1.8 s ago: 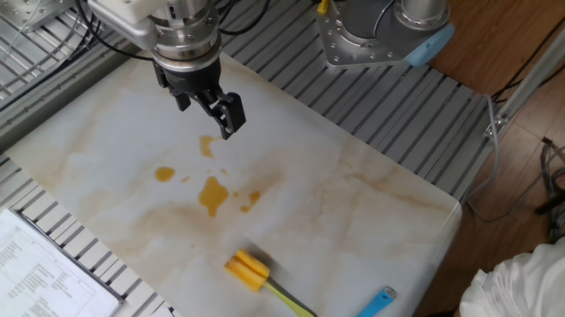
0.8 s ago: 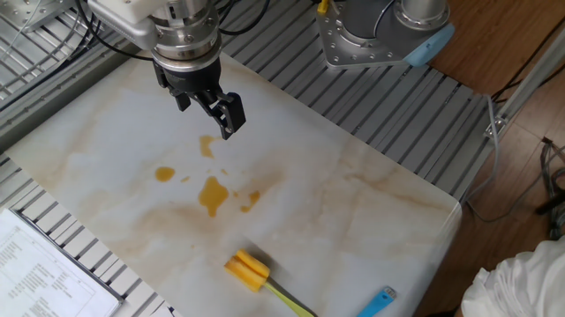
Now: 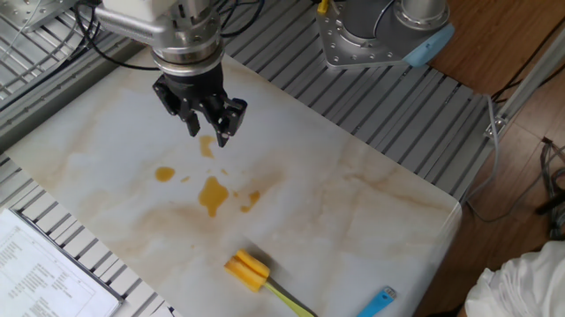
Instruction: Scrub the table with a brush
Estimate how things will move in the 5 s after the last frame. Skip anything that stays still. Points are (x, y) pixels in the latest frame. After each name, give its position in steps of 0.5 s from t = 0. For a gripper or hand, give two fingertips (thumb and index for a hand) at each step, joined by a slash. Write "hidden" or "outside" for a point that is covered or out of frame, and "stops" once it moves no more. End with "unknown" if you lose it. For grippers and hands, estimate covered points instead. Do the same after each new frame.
gripper: (224, 141)/(197, 132) (220, 146)/(197, 140) (226, 145)/(202, 142) (229, 182)/(203, 183) (243, 197)/(207, 205) (250, 224)/(213, 238) (248, 246)/(211, 266) (267, 264)/(230, 288) (268, 266)/(236, 287) (248, 270)/(247, 271) (242, 249)/(241, 249)

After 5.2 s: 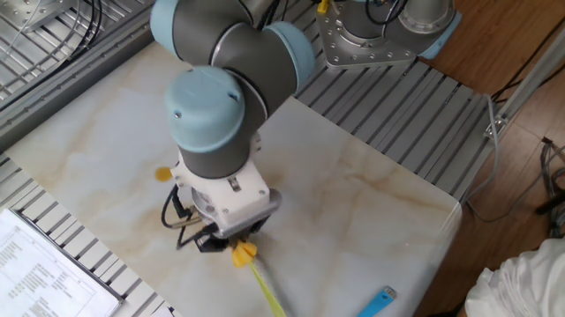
yellow sponge brush with green handle: (256, 272) (239, 247) (234, 234) (224, 232) (233, 222) (245, 213) (250, 209) (256, 205) (253, 206) (253, 215) (251, 217)
human hand: outside outside outside outside outside outside outside (262, 217)/(252, 211) (262, 219)/(253, 216) (266, 226)/(257, 226) (265, 227)/(255, 229)
gripper: (242, 246)/(241, 246) (224, 219)/(224, 220) (220, 206)/(219, 207) (202, 209)/(201, 209) (215, 202)/(215, 202) (229, 188)/(228, 188) (226, 186)/(225, 186) (245, 181)/(244, 181) (234, 185)/(234, 185) (226, 199)/(226, 199) (250, 188)/(249, 188)

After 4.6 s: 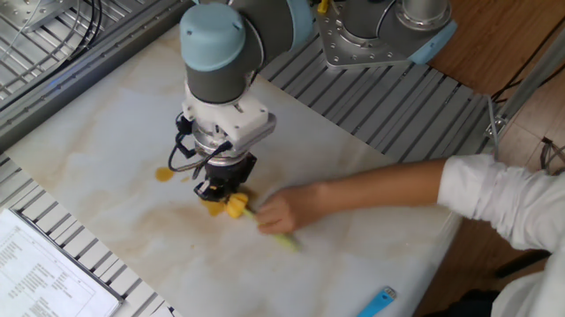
yellow sponge brush with green handle: (253, 217) (250, 218) (247, 219) (250, 218) (258, 215) (247, 214) (230, 210) (199, 199) (196, 201) (194, 200) (200, 186)
human hand: (267, 227)/(258, 229) (264, 228)/(254, 229) (262, 228)/(250, 230) (290, 235)/(277, 235) (349, 246)/(335, 246) (357, 241)/(343, 242) (363, 236)/(349, 238) stops
gripper: (230, 199)/(229, 199) (251, 185)/(251, 185) (230, 194)/(230, 195) (223, 202)/(223, 202) (239, 196)/(239, 196) (220, 189)/(219, 189) (215, 190)/(214, 190) (172, 181)/(172, 182) (174, 185)/(174, 185) (168, 186)/(168, 186) (168, 174)/(167, 175)

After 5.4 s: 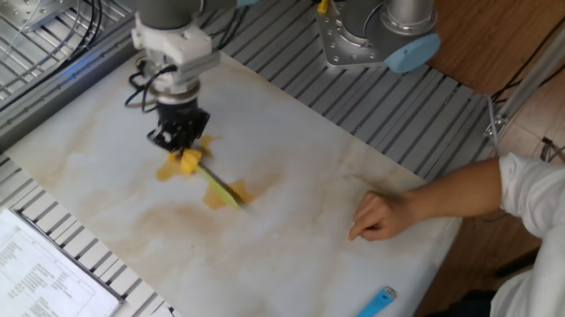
yellow sponge brush with green handle: (205, 174) (218, 166) (220, 176) (206, 191) (203, 203) (222, 222) (237, 228) (251, 216) (250, 206) (229, 203) (226, 199)
gripper: (183, 159)/(183, 159) (208, 141)/(208, 141) (213, 161)/(212, 162) (188, 169)/(188, 169) (188, 180)/(187, 180) (210, 197)/(210, 197) (223, 203)/(222, 203) (245, 187)/(244, 187) (240, 179)/(239, 179) (217, 176)/(205, 182) (225, 164)/(189, 181)

